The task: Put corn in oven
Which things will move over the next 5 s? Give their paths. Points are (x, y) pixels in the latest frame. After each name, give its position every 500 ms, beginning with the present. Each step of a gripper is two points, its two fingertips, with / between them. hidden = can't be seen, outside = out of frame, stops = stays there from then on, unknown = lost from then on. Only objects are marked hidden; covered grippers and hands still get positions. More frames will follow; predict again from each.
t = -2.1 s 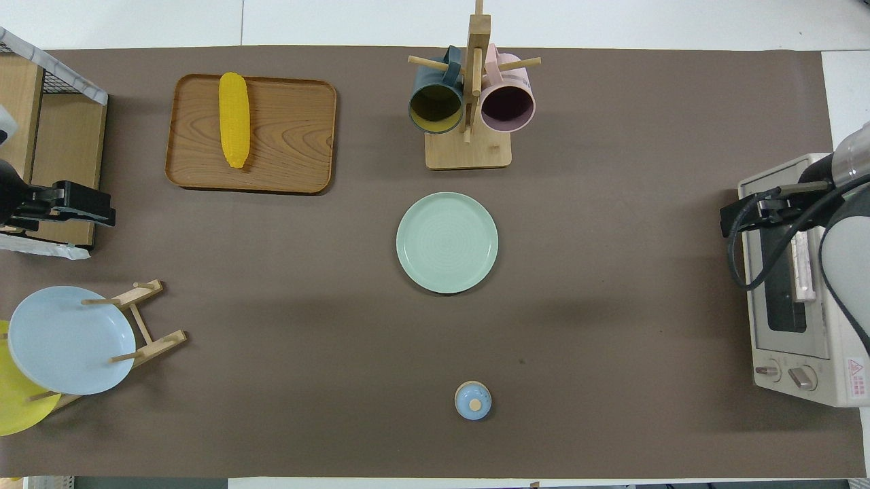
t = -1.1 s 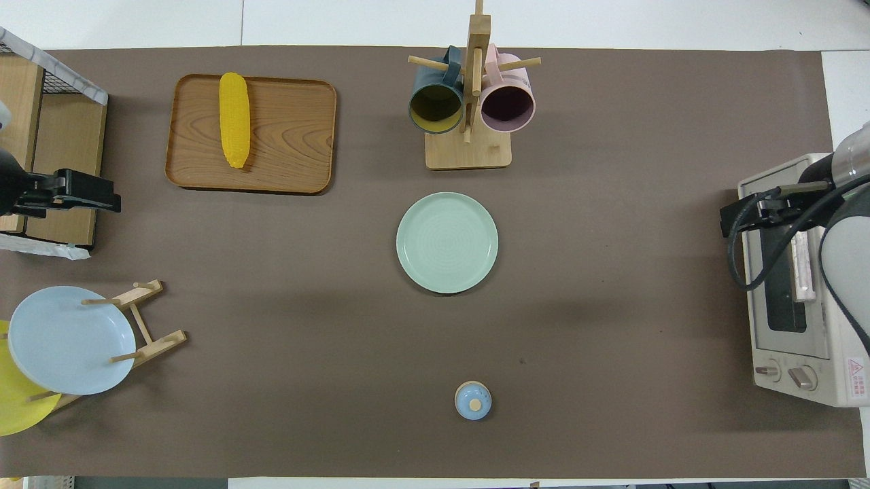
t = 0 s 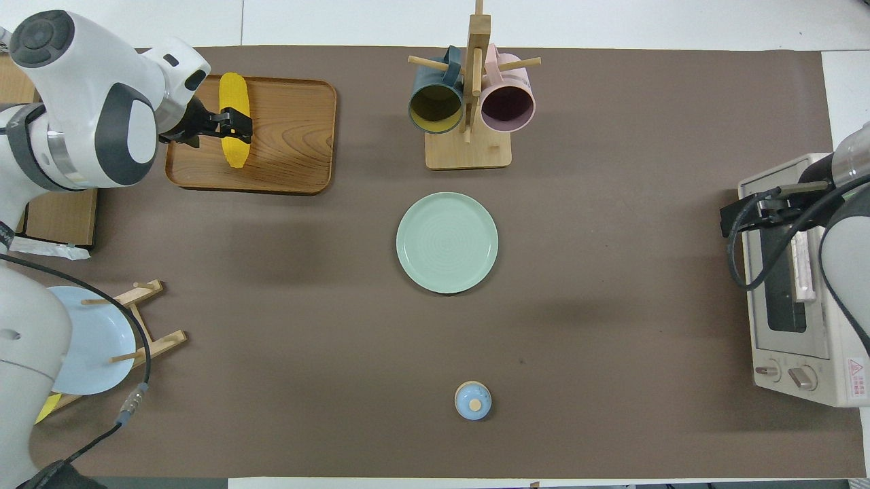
yellow corn cob: (234, 120) (234, 120) (234, 120) (233, 119) (234, 118) (252, 124) (349, 197) (430, 252) (451, 261) stops
toaster oven door with glass window: (784, 259) (784, 259) (784, 259) (784, 259) (784, 259) (784, 259) (782, 259) (765, 259) (738, 261) (719, 264) (713, 265)
robot's left gripper: (243, 135)/(195, 140) (249, 122)/(203, 126) (255, 125)/(210, 128) (251, 117)/(214, 120) (247, 116)/(221, 118) (260, 113)/(233, 119) (368, 195)/(338, 202) (445, 246)/(416, 250) (465, 253)/(437, 256) (471, 253)/(436, 257) (419, 216)/(370, 226)
robot's right gripper: (798, 222)/(728, 228) (795, 224)/(724, 230) (788, 218)/(736, 222) (765, 229)/(764, 229) (798, 235)/(797, 235) (810, 245)/(809, 245) (804, 252)/(803, 252) (769, 251)/(769, 251) (711, 251)/(710, 251) (676, 245)/(675, 245) (664, 245)/(663, 245)

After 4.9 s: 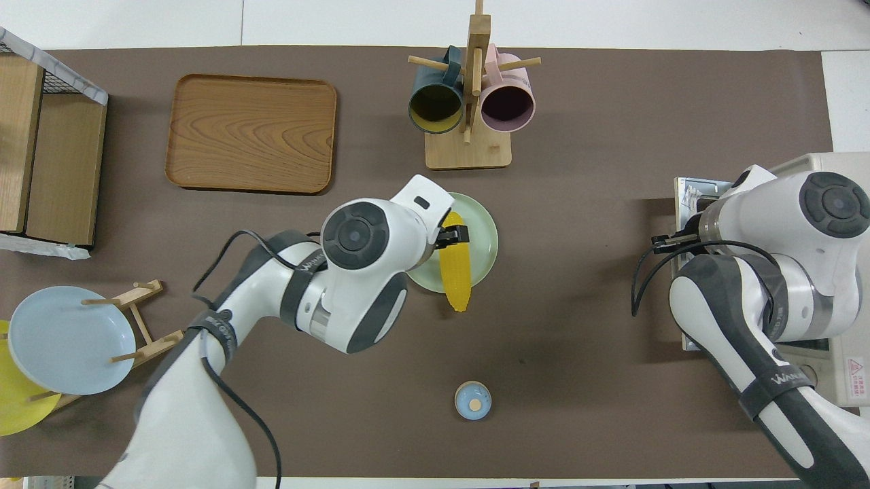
yellow corn cob: (454, 261) (454, 261) (454, 261) (454, 261) (454, 261) (454, 261) (456, 268) (495, 248) (590, 240) (703, 258) hidden
light green plate: (447, 242) (447, 242) (447, 242) (447, 242) (447, 242) (447, 242) (452, 260) (493, 247) (582, 241) (697, 258) hidden
robot's left gripper: (452, 235)/(405, 243) (287, 169)/(232, 182) (166, 172)/(105, 179) (125, 204)/(57, 210) (119, 208)/(51, 213) (121, 212)/(53, 213) (113, 218)/(43, 218) stops
robot's right gripper: (668, 245)/(668, 246) (657, 248)/(656, 248) (616, 234)/(607, 235) (470, 244)/(442, 243) (408, 254)/(380, 255) (414, 262)/(388, 263) (407, 267)/(404, 267) (438, 243)/(437, 243) (525, 237)/(523, 237) (647, 248)/(645, 248) (701, 249)/(699, 249)

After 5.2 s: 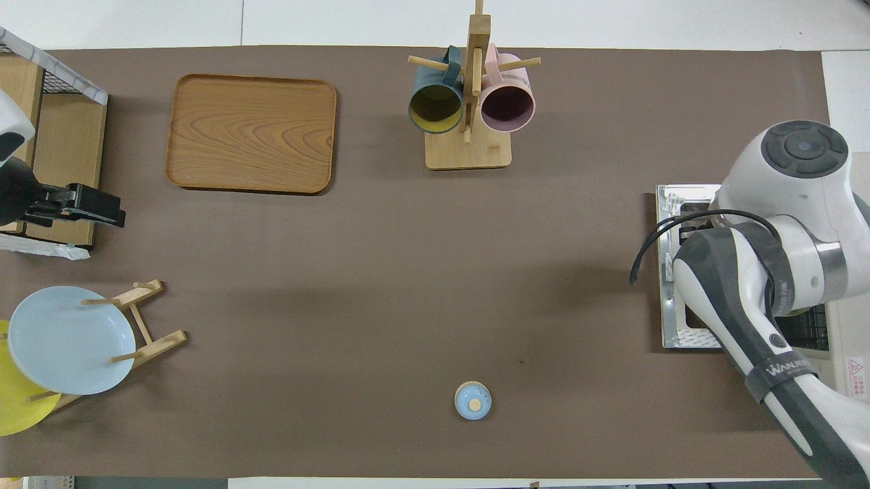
toaster oven door with glass window: (707, 266) (707, 266) (707, 266) (707, 266) (707, 266) (707, 266) (707, 266) (708, 266) (724, 263) (761, 260) (781, 259)
robot's right gripper: (714, 252)/(712, 252) (730, 258)/(728, 258) (734, 261)/(720, 260) (740, 252)/(719, 252) (661, 240)/(661, 240) (642, 246)/(642, 246) (646, 250)/(645, 250) (653, 252)/(653, 252) (687, 248)/(686, 248) (758, 243)/(758, 243) (792, 246)/(792, 247)

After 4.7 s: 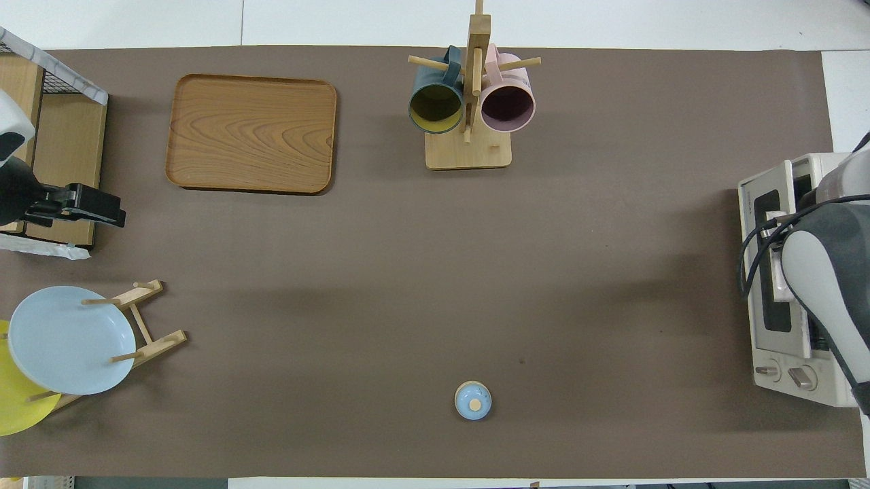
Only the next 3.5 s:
robot's right gripper: (778, 242)/(777, 242) (800, 252)/(799, 252) (794, 230)/(752, 236) (733, 216)/(665, 226) (756, 213)/(685, 216) (786, 211)/(715, 211) (798, 210)/(725, 209) (801, 206)/(727, 205)

